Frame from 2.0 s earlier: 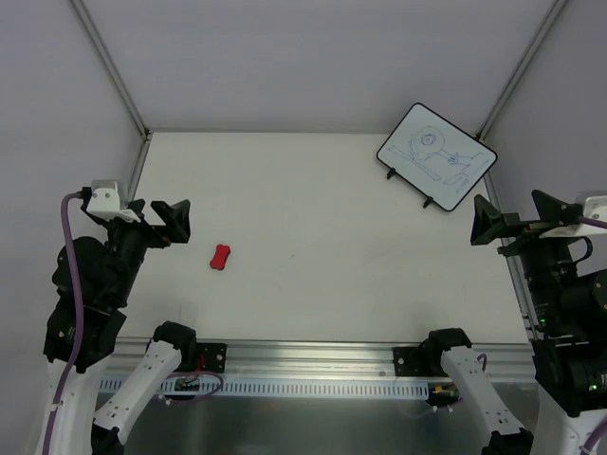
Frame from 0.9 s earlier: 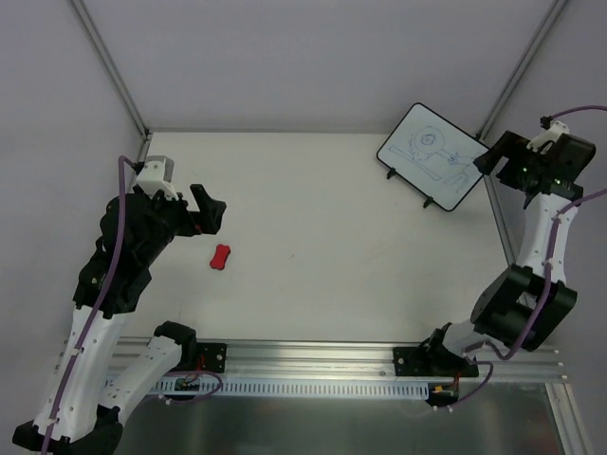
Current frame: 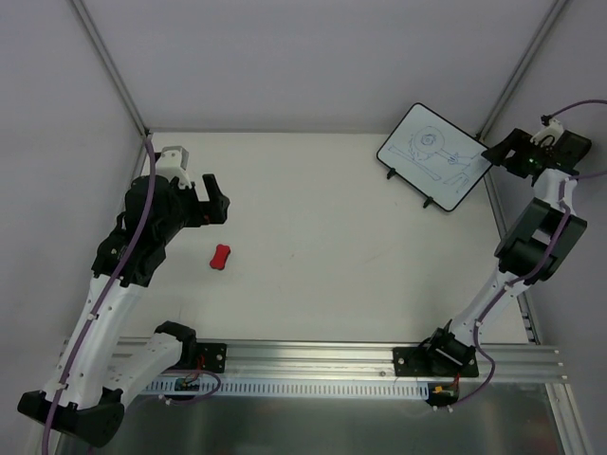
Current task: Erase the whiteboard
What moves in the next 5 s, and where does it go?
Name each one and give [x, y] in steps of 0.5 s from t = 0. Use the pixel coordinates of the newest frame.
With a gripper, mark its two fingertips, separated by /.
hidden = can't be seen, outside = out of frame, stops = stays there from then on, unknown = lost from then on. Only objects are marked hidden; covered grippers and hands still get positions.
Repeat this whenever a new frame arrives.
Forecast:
black-framed whiteboard: [436, 156] [436, 156] [436, 156] [435, 156] [434, 156] [432, 156] [433, 155] [440, 127] [373, 167] [326, 217] [326, 225]
robot's left gripper: [191, 199]/[228, 199] [195, 198]/[231, 197] [198, 198]/[234, 197] [199, 198]/[234, 197] [199, 198]/[234, 197] [198, 198]/[233, 197] [197, 197]/[233, 197] [197, 201]/[233, 201] [198, 206]/[233, 206] [200, 227]/[234, 227] [201, 250]/[231, 247]
robot's right gripper: [484, 154]/[501, 162] [477, 152]/[491, 159] [476, 146]/[487, 151] [476, 146]/[481, 148] [474, 146]/[477, 147] [471, 147]/[471, 148] [471, 145]/[471, 145] [484, 115]/[484, 115] [408, 150]/[408, 150] [357, 201]/[357, 201] [356, 216]/[357, 216]

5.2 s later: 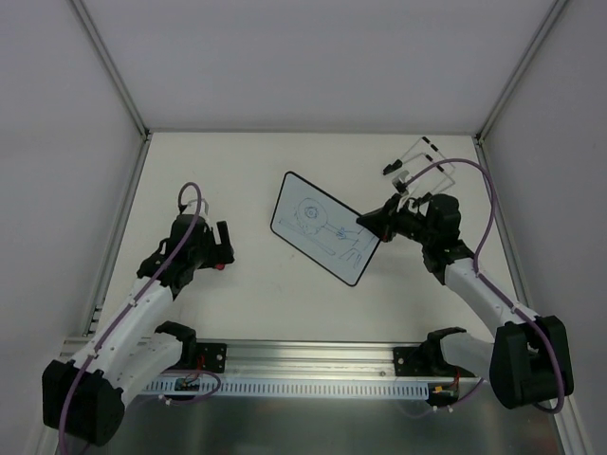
red eraser: [220, 257] [220, 257] [221, 257] [225, 258] [236, 254] [265, 228] [302, 203] [320, 205] [319, 206] [305, 202] [321, 211]
robot's left gripper: [204, 253]/[231, 250] [208, 253]/[229, 250] [214, 251]/[232, 250] [225, 248]/[235, 247] [230, 254]/[241, 252] [260, 211]/[269, 209] [299, 198]/[307, 197] [324, 199]/[331, 198] [317, 201]/[324, 199] [300, 198]/[307, 195] [335, 210]/[343, 208]
robot's right gripper: [358, 218]/[359, 218] [359, 220]/[359, 219] [359, 220]/[359, 219] [359, 220]/[360, 219] [360, 219]/[361, 219] [360, 220]/[361, 219] [363, 222]/[364, 221] [366, 221]/[366, 221] stops

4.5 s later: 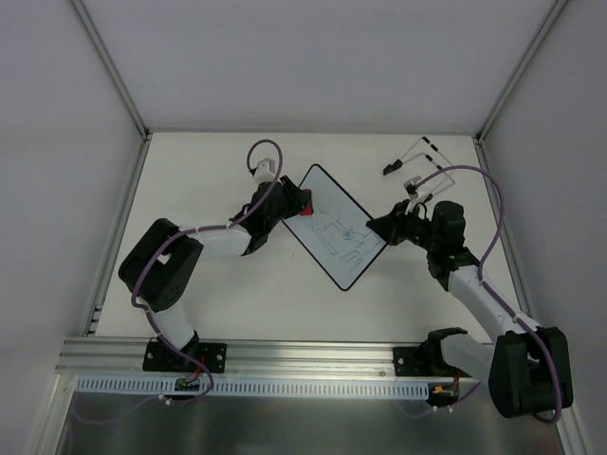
black-framed whiteboard: [334, 227] [336, 225] [336, 225] [339, 224] [340, 222] [339, 222] [339, 221] [339, 219] [337, 219] [338, 220] [341, 215]
red eraser: [305, 202] [322, 211] [310, 213] [329, 211] [336, 212] [324, 214] [313, 217] [322, 223] [316, 222] [300, 205] [317, 214]
robot's left gripper: [302, 198]/[309, 195] [336, 210]/[343, 208] [304, 208]/[310, 205] [315, 205]/[321, 201] [353, 213]/[360, 212] [309, 214]/[315, 211] [304, 213]/[310, 210] [341, 229]/[347, 227] [312, 218]/[317, 214] [293, 198]/[298, 194] [306, 209]/[311, 205]

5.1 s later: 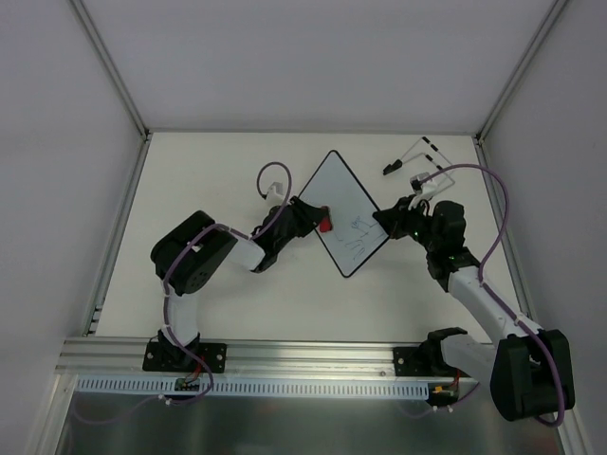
black-framed whiteboard: [342, 213] [337, 214] [333, 215] [340, 210] [343, 206] [338, 210] [331, 219] [326, 226] stops
red eraser: [324, 219] [330, 238] [334, 251] [337, 230] [354, 218] [358, 222] [349, 229] [336, 232] [344, 243] [357, 246] [351, 257]
robot's left gripper: [322, 217]/[327, 213] [356, 258]/[361, 256] [329, 245]/[334, 242] [335, 222]/[341, 220] [359, 210]/[365, 210] [360, 214]/[366, 214] [348, 220]/[354, 221] [333, 224]/[339, 226] [337, 232]/[343, 236] [363, 238]/[369, 243] [353, 246]/[359, 251]
robot's right gripper: [373, 213]/[374, 213] [365, 208]/[365, 207] [359, 212]/[360, 211] [367, 206]/[367, 206] [371, 204]/[371, 204] [371, 208]/[372, 208] [365, 219]/[365, 219] [358, 224]/[359, 224] stops

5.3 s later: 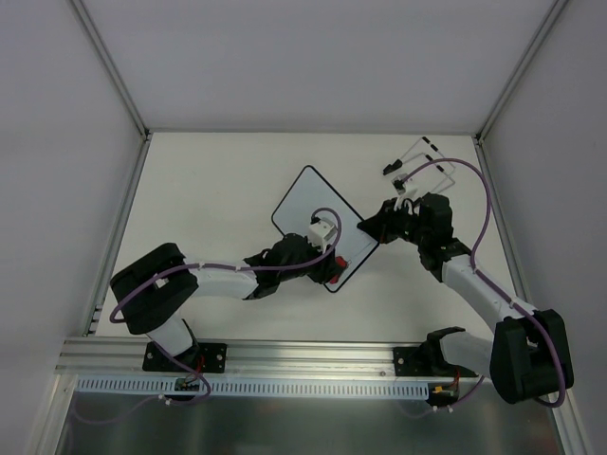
red eraser: [337, 270] [346, 256] [358, 239] [349, 247] [344, 253] [358, 245] [366, 241] [347, 267] [351, 261] [365, 244] [364, 239]
robot's left gripper: [335, 262]/[341, 266] [343, 252]/[349, 257] [359, 227]/[365, 233] [344, 245]/[350, 250] [333, 245]/[340, 250] [362, 236]/[368, 242] [366, 233]/[373, 239] [346, 259]/[352, 264] [338, 265]/[344, 269] [364, 233]/[371, 239] [365, 232]/[372, 237]

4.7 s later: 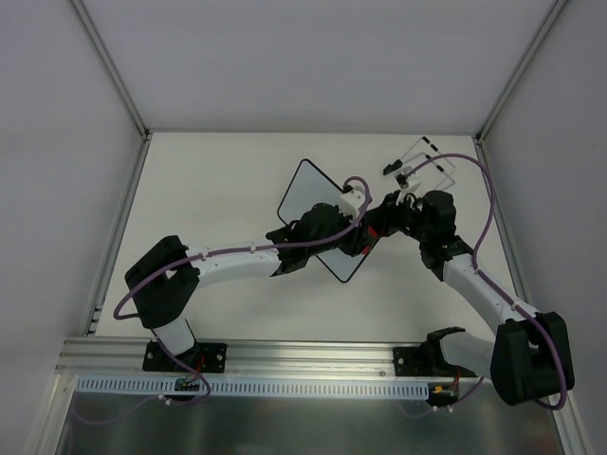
black-framed whiteboard: [329, 221] [329, 220] [330, 220] [331, 219] [331, 218] [331, 218] [329, 220] [325, 224] [322, 228] [336, 219] [347, 210]
red eraser: [368, 240] [362, 239] [356, 238] [354, 232] [356, 229] [357, 230] [374, 246] [356, 260] [295, 254] [254, 258] [232, 252]
robot's left gripper: [366, 230]/[373, 236] [356, 239]/[362, 244] [347, 246]/[354, 250] [352, 220]/[359, 224] [354, 222]/[361, 226] [356, 223]/[363, 227] [373, 239]/[380, 244] [361, 256]/[367, 261] [284, 245]/[291, 246] [241, 252]/[248, 250] [225, 245]/[236, 241]
robot's right gripper: [360, 214]/[361, 214] [361, 215]/[361, 214] [361, 215]/[361, 215] [362, 214]/[363, 213] [363, 213]/[363, 213] [362, 213]/[363, 213] [361, 214]/[362, 213] [355, 217]/[356, 217] [354, 220]/[355, 219] [361, 209]/[361, 209] [375, 191]/[375, 191]

